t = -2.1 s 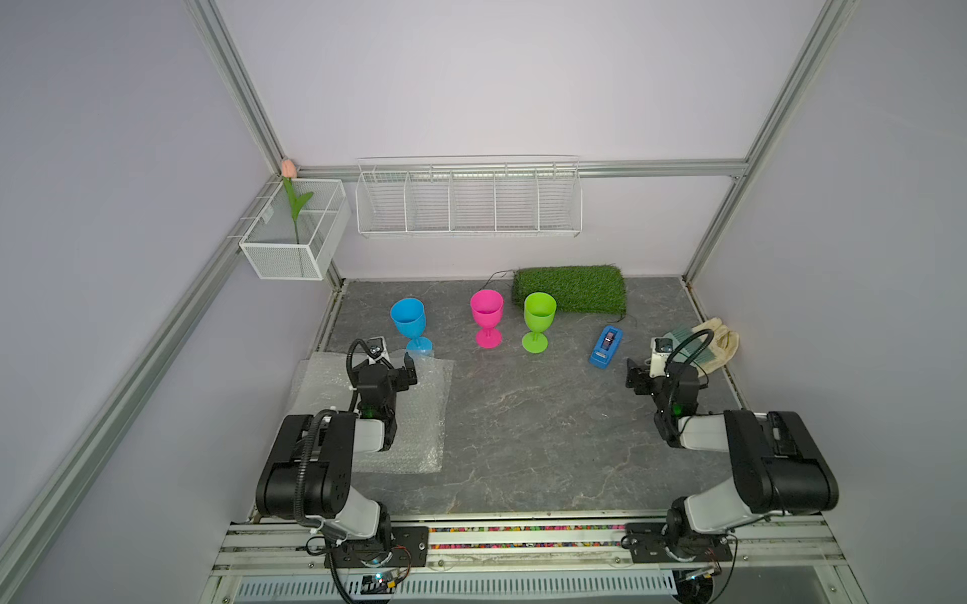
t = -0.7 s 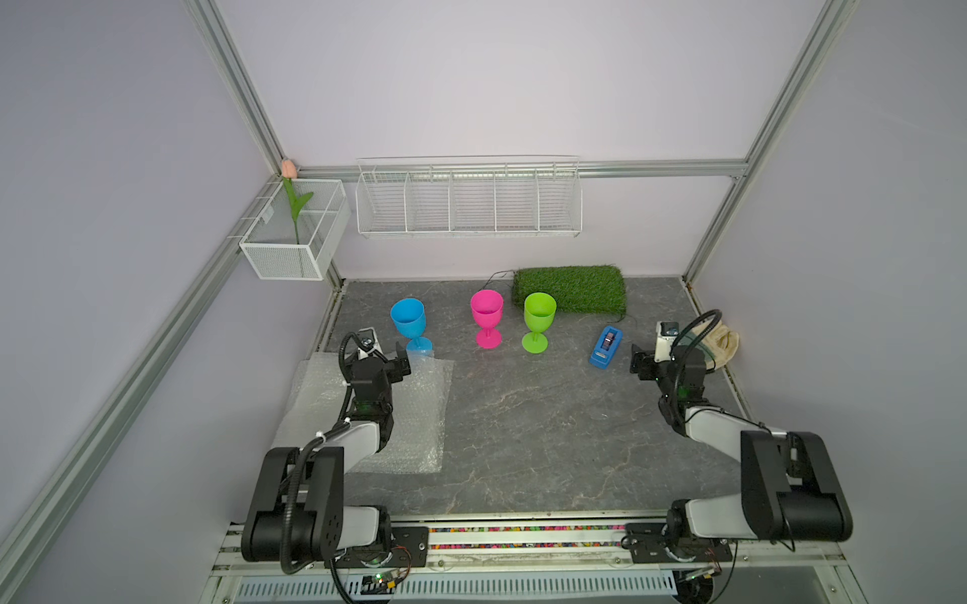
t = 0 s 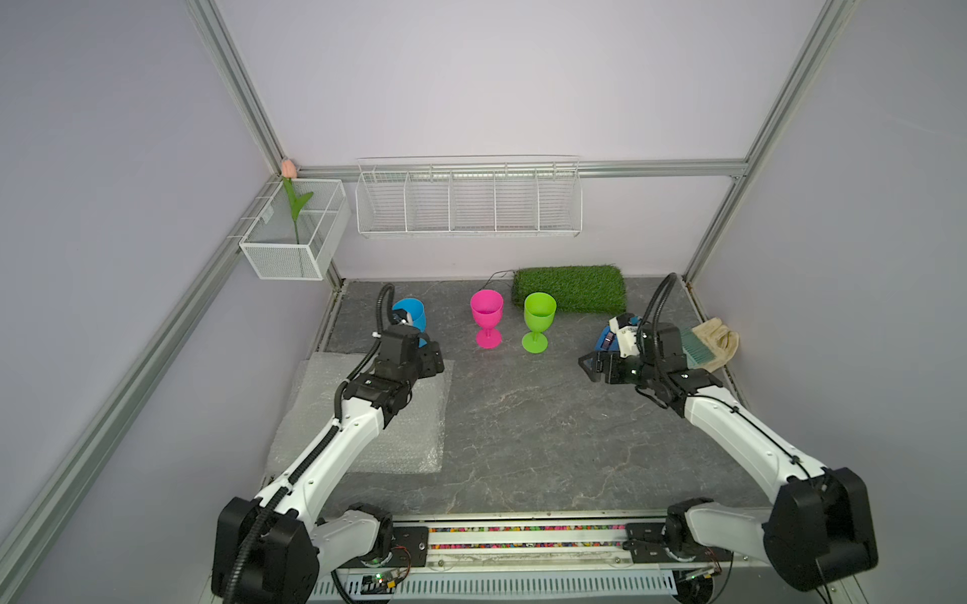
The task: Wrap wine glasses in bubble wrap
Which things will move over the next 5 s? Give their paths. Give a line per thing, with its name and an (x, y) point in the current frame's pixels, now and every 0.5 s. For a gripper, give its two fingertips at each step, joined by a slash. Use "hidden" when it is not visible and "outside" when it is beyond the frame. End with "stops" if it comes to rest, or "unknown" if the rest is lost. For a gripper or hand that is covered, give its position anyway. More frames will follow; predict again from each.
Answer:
clear bubble wrap sheet: (367, 412) (367, 412) (367, 412) (367, 412) (382, 411) (453, 418) (513, 423) (522, 425) (529, 426) (539, 426) (542, 429)
robot's left gripper: (403, 354)/(436, 348) (427, 408)/(444, 407) (435, 408)/(436, 408) (428, 393)/(429, 392) (441, 388)/(442, 388) (517, 391)/(518, 392) (583, 404)/(588, 405) (515, 381)/(528, 381) (440, 404)/(454, 403) (450, 415)/(463, 414) (465, 428)/(466, 428)
robot's right gripper: (582, 359)/(609, 359) (568, 375)/(593, 375) (570, 378)/(594, 379) (569, 378)/(593, 378) (572, 372)/(597, 372) (578, 374)/(605, 374) (597, 372)/(624, 377) (587, 397)/(610, 402) (593, 423)/(599, 425) (610, 424)/(611, 424) (610, 422)/(611, 422)

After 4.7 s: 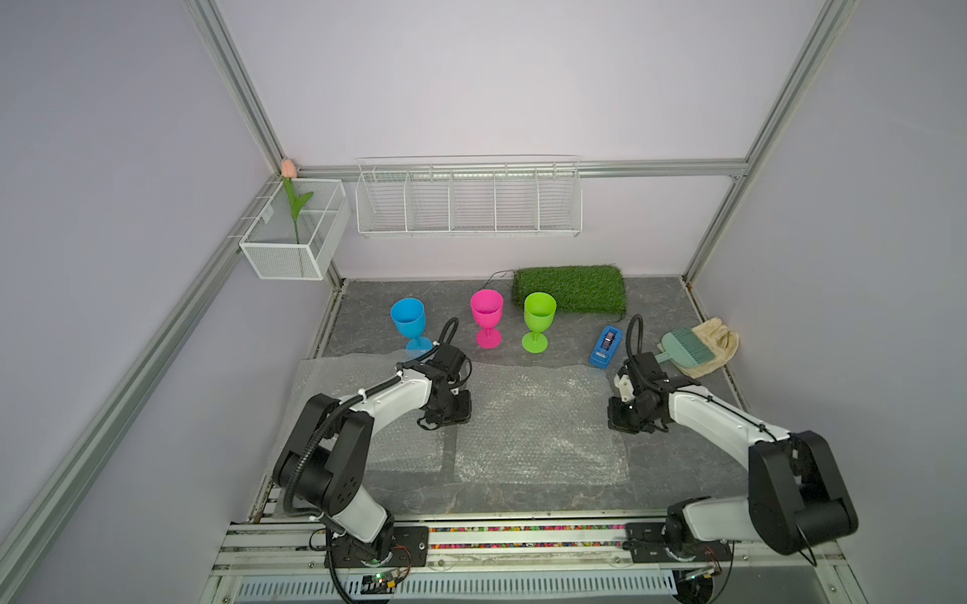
green plastic wine glass: (538, 322) (538, 322) (538, 322) (538, 322) (538, 321) (537, 321) (536, 320) (535, 319) (535, 319) (538, 313) (535, 344)
robot's left gripper: (457, 422)/(468, 420) (465, 434)/(465, 434) (453, 427)/(461, 426) (437, 416)/(455, 413) (425, 415)/(463, 407) (424, 416)/(463, 407) (423, 417)/(462, 409) (423, 419)/(461, 411) (423, 419)/(461, 411) (423, 422)/(460, 414) (428, 427)/(462, 420)
robot's right gripper: (610, 422)/(611, 423) (611, 425)/(612, 425) (607, 412)/(629, 417) (580, 354)/(607, 353) (549, 328)/(573, 317) (534, 320)/(557, 308) (528, 316)/(550, 303) (524, 314)/(547, 302) (524, 314)/(547, 301) (527, 308)/(550, 296) (530, 323)/(550, 313)

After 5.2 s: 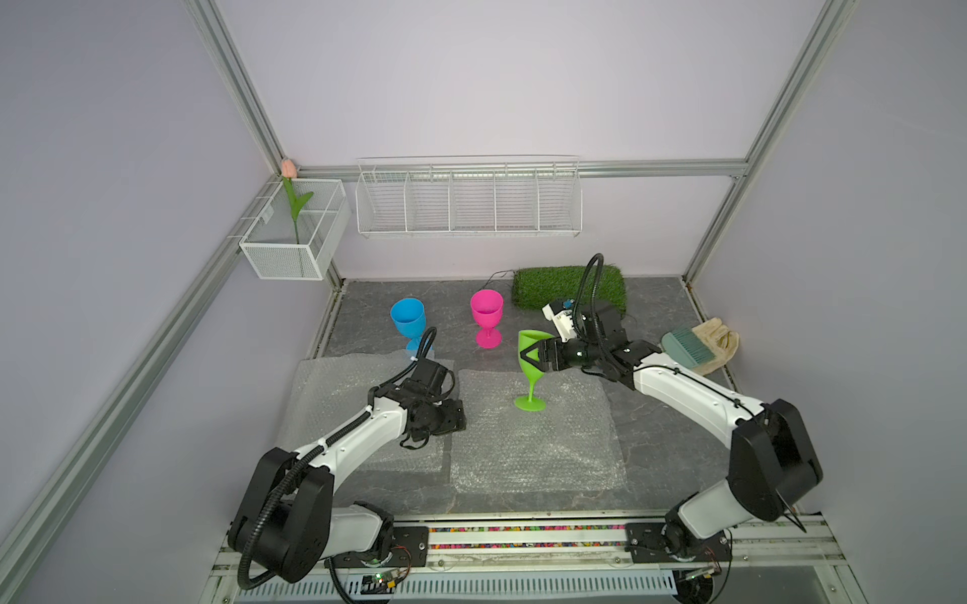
green plastic wine glass: (532, 365) (508, 417) (493, 433) (486, 439) (482, 441) (482, 439) (495, 436) (505, 436) (516, 435) (522, 440) (523, 443)
clear bubble wrap sheet: (536, 432) (536, 432) (536, 432) (536, 432) (536, 432) (536, 432) (540, 429) (549, 429) (556, 429) stops
robot's left gripper: (435, 430)/(465, 422) (451, 438)/(463, 434) (457, 434)/(458, 434) (458, 434)/(459, 434) (459, 434)/(459, 434) (462, 431)/(463, 430) (473, 421)/(474, 421) (496, 419)/(497, 419) (524, 415)/(525, 415) (537, 418)/(538, 418) (540, 424)/(541, 424)
robot's right gripper: (523, 353)/(541, 348) (493, 405)/(511, 409) (472, 414)/(490, 421) (469, 422)/(492, 428) (472, 413)/(497, 419) (494, 408)/(517, 413) (512, 426)/(523, 428) (519, 433)/(529, 434) (530, 433)/(538, 434) (545, 407)/(554, 410) (534, 407)/(542, 411)

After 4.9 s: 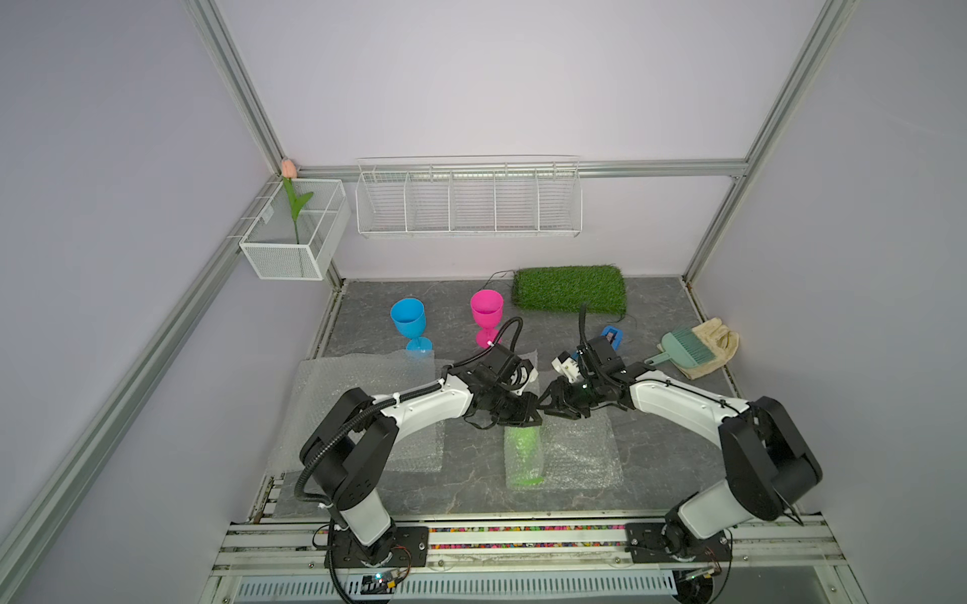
green plastic wine glass: (523, 442) (523, 444) (527, 444) (534, 445) (541, 446) (539, 446) (532, 444) (524, 443) (506, 442) stops
clear bubble wrap sheet: (561, 429) (561, 429) (558, 432) (562, 432) (566, 433) (564, 432) (557, 431) (550, 429) (532, 427) stops
robot's left gripper: (540, 423)/(541, 423) (541, 424)/(542, 425) (517, 410)/(542, 412) (507, 414)/(543, 418) (522, 417)/(558, 421) (527, 415)/(564, 420) (532, 420)/(562, 423) (518, 421)/(542, 419) (495, 422)/(515, 414) stops
robot's right gripper: (535, 404)/(544, 409) (537, 410)/(539, 411) (546, 411)/(547, 412) (555, 418)/(555, 418) (563, 421)/(563, 422) (565, 424)/(565, 424) (566, 424)/(569, 425) (561, 423)/(572, 426) (522, 443)/(527, 444) (517, 454)/(520, 454) (534, 460)/(538, 460)

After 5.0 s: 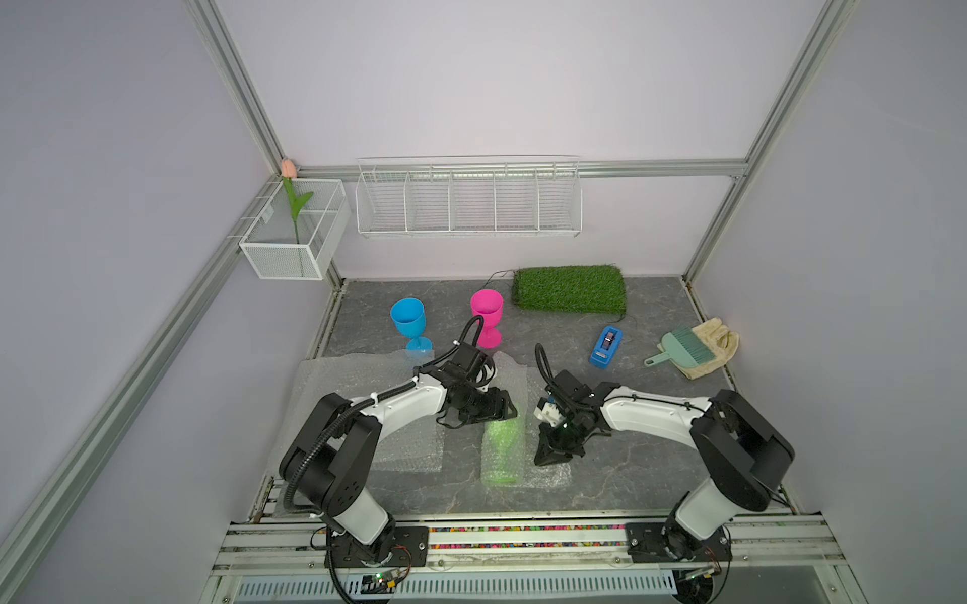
robot's left gripper: (491, 418)/(514, 415) (490, 417)/(515, 416) (493, 415)/(518, 416) (494, 415)/(518, 415) (495, 414)/(518, 414) (496, 414)/(519, 413) (500, 413)/(522, 410) (504, 413)/(525, 408) (503, 415)/(527, 407) (474, 418)/(510, 405) (438, 416)/(474, 404)
robot's right gripper: (534, 460)/(538, 460) (548, 426)/(554, 428) (549, 449)/(564, 454) (544, 460)/(550, 463) (545, 450)/(546, 451) (522, 450)/(526, 450) (506, 449)/(527, 448) (504, 451)/(525, 446) (515, 450)/(522, 448) (533, 445)/(535, 445) (551, 444)/(552, 443)

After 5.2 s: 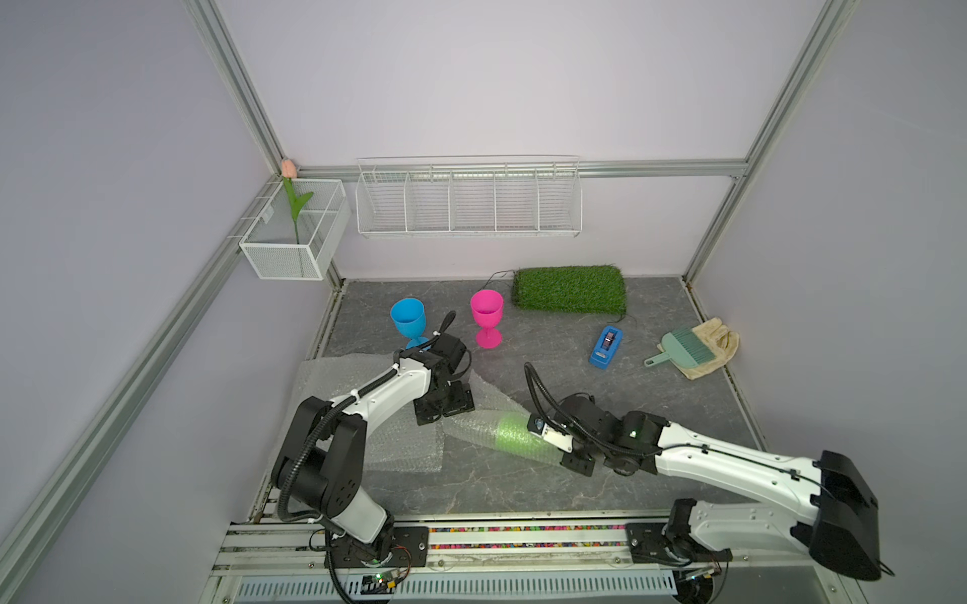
robot's left gripper: (434, 420)/(467, 410) (448, 373)/(476, 382) (490, 385)/(500, 420) (499, 403)/(501, 434) (498, 425)/(499, 449) (496, 426)/(496, 438) stops
robot's right gripper: (558, 441)/(559, 440) (561, 442)/(561, 440) (565, 439)/(565, 438) (566, 434)/(567, 432) (566, 432)/(566, 431) (568, 429)/(568, 428) (568, 428)/(568, 427) (567, 436)/(570, 416) (577, 385)/(594, 366) (612, 342)/(624, 353) (605, 341)/(609, 349)

